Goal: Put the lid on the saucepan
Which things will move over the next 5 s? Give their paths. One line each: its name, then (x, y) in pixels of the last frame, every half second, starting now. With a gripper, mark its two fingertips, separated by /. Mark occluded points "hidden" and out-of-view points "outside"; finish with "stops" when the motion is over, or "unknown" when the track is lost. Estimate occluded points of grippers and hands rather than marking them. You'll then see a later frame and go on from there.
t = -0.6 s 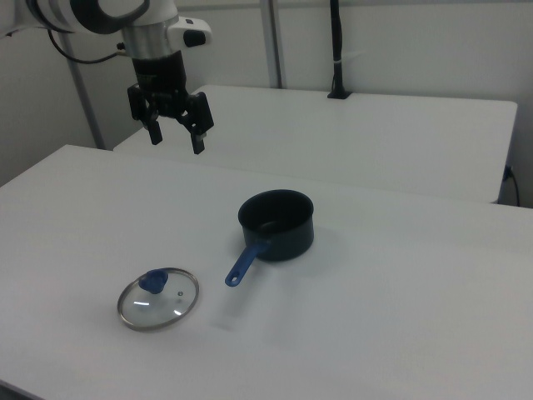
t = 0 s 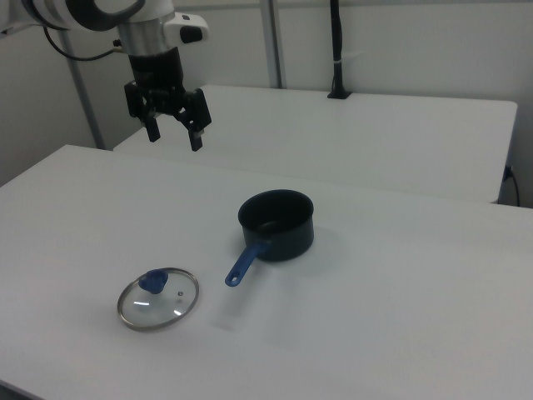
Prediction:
gripper: (197, 149)/(158, 141) (197, 149)/(158, 142) (196, 155)/(154, 150) (186, 201)/(140, 201) (174, 252)/(135, 250) (172, 276)/(139, 271) (166, 281)/(134, 276) (169, 282)/(139, 277) (169, 278)/(136, 274) (171, 289)/(141, 283) (167, 288)/(147, 284)

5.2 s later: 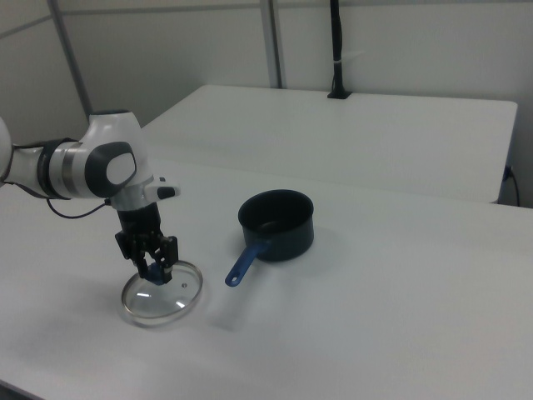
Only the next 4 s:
glass lid with blue knob: (162, 289) (182, 226) (226, 201) (260, 201) (264, 204) (269, 208) stops
gripper: (168, 283)/(148, 279) (176, 218)/(156, 215) (237, 192)/(218, 188) (273, 192)/(254, 186) (278, 201)/(260, 195) (282, 203)/(257, 194) (272, 173)/(250, 161) (185, 147)/(164, 136) (174, 154)/(143, 145)

